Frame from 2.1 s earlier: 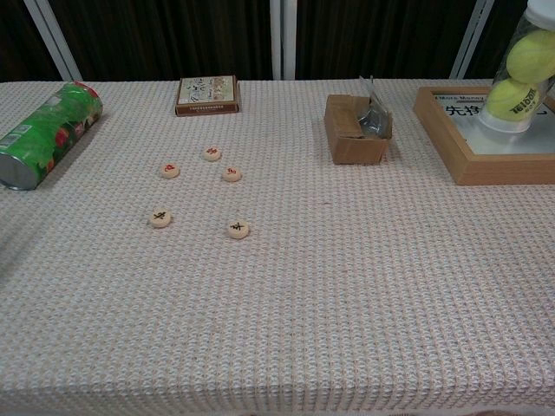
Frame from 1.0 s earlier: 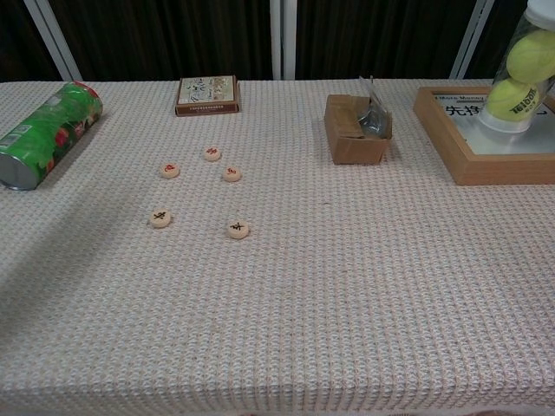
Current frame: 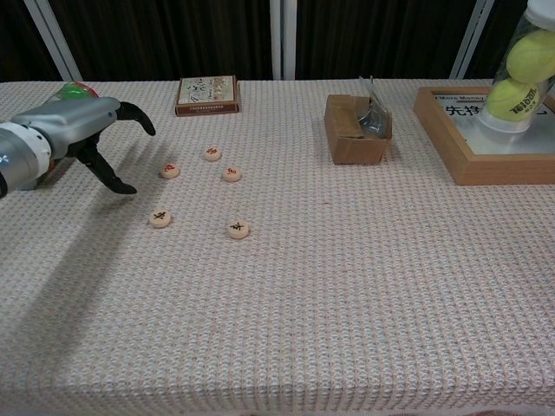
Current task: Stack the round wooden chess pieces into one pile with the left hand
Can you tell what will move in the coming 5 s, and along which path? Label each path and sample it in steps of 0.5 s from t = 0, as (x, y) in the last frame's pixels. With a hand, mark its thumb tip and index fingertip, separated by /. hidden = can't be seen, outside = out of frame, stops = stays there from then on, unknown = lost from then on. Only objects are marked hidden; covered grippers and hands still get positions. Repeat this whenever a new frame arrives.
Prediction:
round wooden chess piece with red character: (170, 171) (170, 171) (170, 171) (170, 169) (169, 168) (166, 183) (163, 209) (161, 210) stops
left robot hand: (135, 192)/(154, 133) (160, 190)/(176, 147) (170, 180)/(179, 160) (167, 179)/(174, 162) (165, 177)/(172, 160) (161, 192)/(170, 175) (158, 218)/(169, 201) (155, 220)/(167, 203) (154, 221)/(167, 203) (154, 223)/(170, 205) (169, 180)/(186, 159)

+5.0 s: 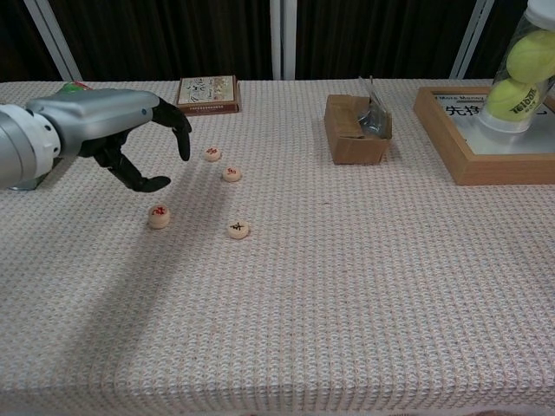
round wooden chess piece with red character: (212, 153) (212, 153) (212, 153) (212, 153) (212, 154) (206, 153) (203, 154) (159, 192) (151, 203) (154, 201) (157, 205)
left robot hand: (169, 180)/(186, 159) (187, 135)/(197, 114) (205, 149)/(212, 131) (206, 159)/(212, 143) (215, 161)/(219, 148) (209, 160)/(211, 147) (205, 161)/(209, 148) (160, 202)/(167, 186) (152, 213)/(159, 196) (155, 211)/(161, 194) (158, 215)/(164, 198)

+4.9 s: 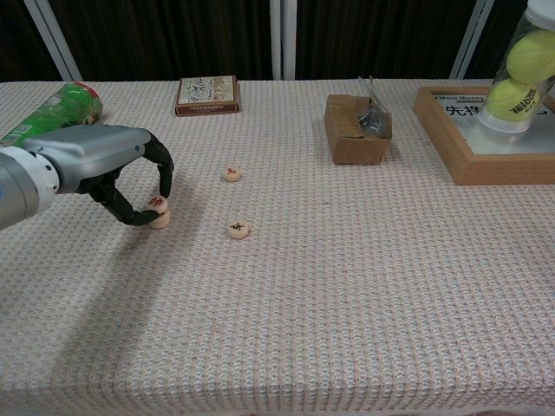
round wooden chess piece with black character: (238, 229) (238, 229) (238, 229) (238, 229) (238, 229) (238, 229) (238, 230) (237, 231) (235, 231) (204, 210) (161, 197)
left robot hand: (158, 214)/(164, 197) (160, 218)/(166, 202) (156, 220)/(164, 203) (174, 218)/(195, 183) (205, 229)/(230, 188) (227, 241)/(247, 206) (231, 244)/(244, 218) (234, 244)/(242, 223) (235, 244)/(241, 224) (204, 221)/(210, 201) (162, 208)/(167, 189)

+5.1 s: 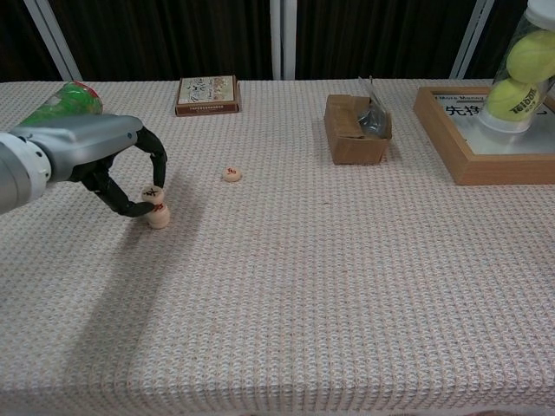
left robot hand: (154, 206)/(159, 187) (157, 212)/(162, 193) (159, 214)/(164, 195) (157, 215)/(165, 194) (160, 203)/(173, 178) (180, 173)/(192, 148) (201, 159)/(209, 137) (204, 169)/(207, 148) (221, 179)/(225, 158) (229, 182)/(231, 162) (229, 183)/(228, 167)

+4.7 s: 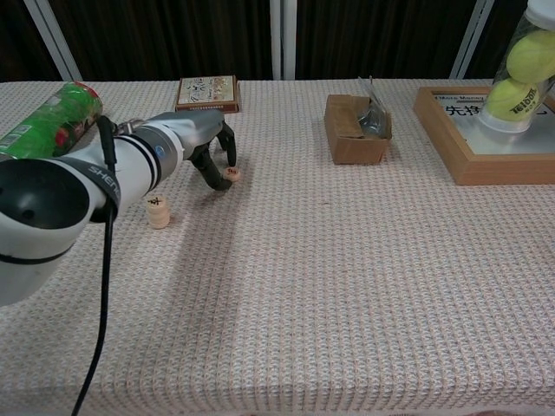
round wooden chess piece with red character: (232, 174) (231, 174) (227, 168) (195, 169) (167, 173) (157, 192) (155, 196) stops
left robot hand: (231, 184)/(232, 166) (228, 183)/(225, 167) (225, 177)/(220, 162) (191, 178)/(188, 162) (162, 184)/(161, 165) (152, 202)/(152, 183) (150, 206)/(150, 188) (146, 208)/(149, 189) (140, 201)/(155, 170) (48, 156)/(74, 67) outside

